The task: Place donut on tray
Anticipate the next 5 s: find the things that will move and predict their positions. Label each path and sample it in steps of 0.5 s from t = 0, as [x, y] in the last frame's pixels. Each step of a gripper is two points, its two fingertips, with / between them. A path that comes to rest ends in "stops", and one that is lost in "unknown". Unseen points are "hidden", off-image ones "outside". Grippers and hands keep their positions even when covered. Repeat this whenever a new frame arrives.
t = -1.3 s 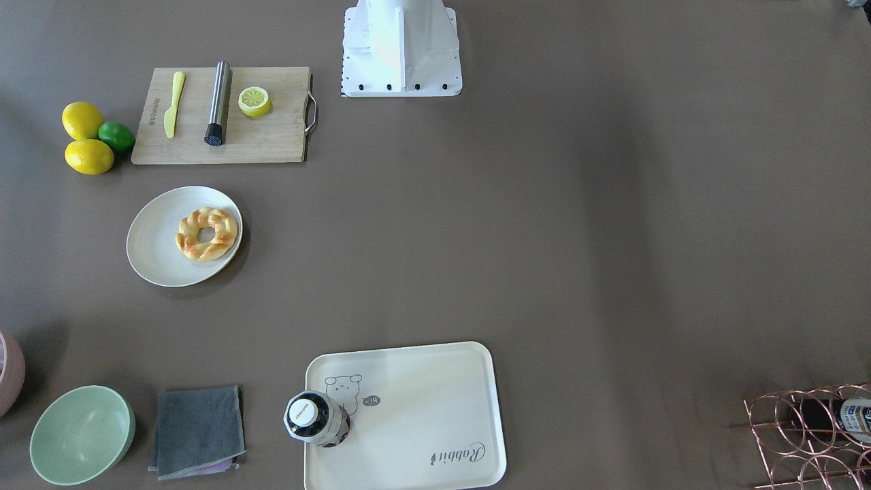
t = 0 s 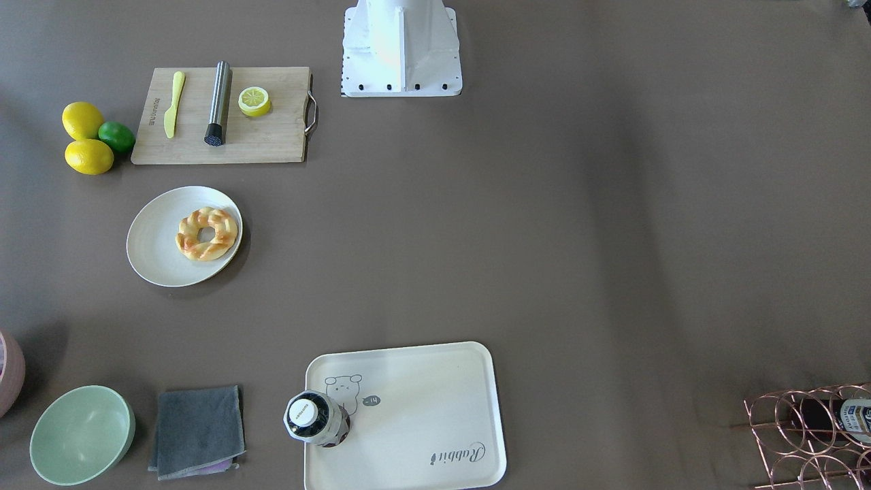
robot's right gripper: outside outside outside outside [32, 203]/outside [81, 219]/[35, 229] [119, 227]/[73, 235] [139, 227]/[93, 236] [150, 226]/[105, 235] [159, 226]/[114, 234] [153, 230]/[130, 234]

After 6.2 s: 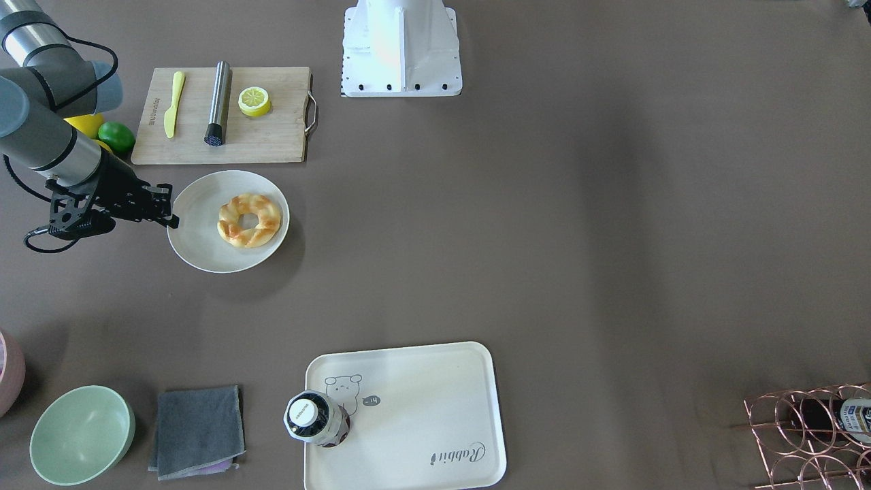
white round plate: [229, 222] [264, 222] [315, 215] [368, 207] [408, 202] [408, 203] [408, 204] [409, 203] [411, 200] stops
golden twisted donut: [249, 220] [286, 220] [336, 214] [388, 208] [427, 203] [427, 204] [427, 205] [429, 205] [431, 202] stops
robot's left gripper: outside outside outside [814, 220]/[771, 216] [692, 224]/[654, 221] [589, 213]/[548, 211] [535, 197]/[493, 191] [504, 190]/[463, 182] [488, 188]/[453, 181] [468, 186]/[466, 186] [467, 185]/[465, 185]
robot's right gripper: [203, 226]/[202, 227] [254, 226]/[252, 227] [305, 217]/[303, 217] [348, 202]/[346, 202] [353, 199]/[351, 200] [352, 201]/[350, 201] [353, 202]/[351, 203] [354, 201]/[352, 201] [356, 198]/[354, 198] [358, 195]/[356, 196] [361, 193]/[357, 193]

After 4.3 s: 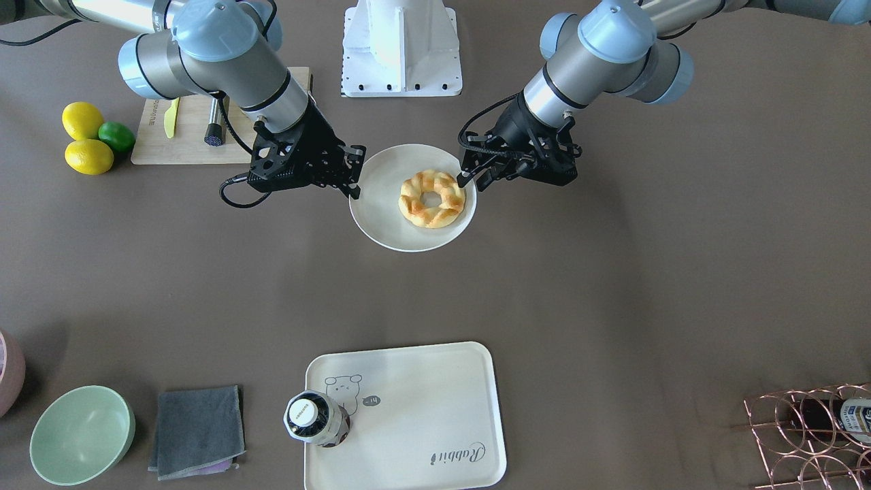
white round plate: [412, 197] [412, 196] [413, 194] [437, 203] [477, 221] [517, 239] [522, 249] [506, 276] [486, 308] [467, 340] [456, 369]
golden twisted donut: [431, 199] [431, 196] [431, 195] [453, 204] [492, 221] [532, 238] [537, 245] [522, 271] [502, 302] [483, 333] [472, 361]
robot's left gripper: [475, 188]/[460, 185] [467, 186]/[465, 185] [467, 185]/[465, 185] [485, 194]/[483, 194] [543, 207]/[541, 208] [596, 226]/[594, 226] [583, 225]/[581, 225] [562, 229]/[560, 230] [543, 260]/[541, 261] [516, 311]/[514, 312] [499, 357]/[498, 358]
robot's right gripper: [357, 196]/[355, 196] [359, 194]/[356, 195] [370, 189]/[346, 193] [370, 180]/[324, 188] [312, 181]/[264, 184] [220, 216]/[170, 217] [58, 229]/[0, 231] outside outside stops

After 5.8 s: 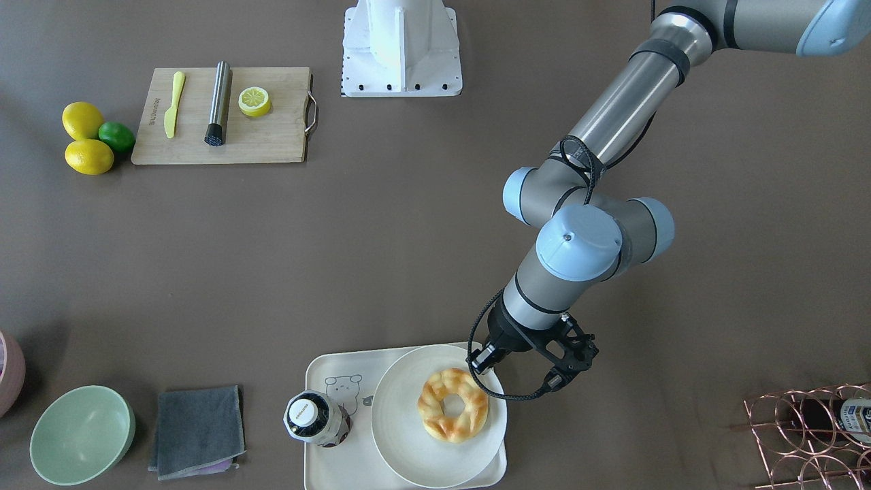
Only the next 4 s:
robot's left gripper: [474, 371]/[473, 372] [476, 370]/[469, 375] [492, 355]/[451, 378] [562, 326]/[519, 345] [677, 293]/[631, 303] [802, 269]/[753, 275] outside/[840, 213] outside outside

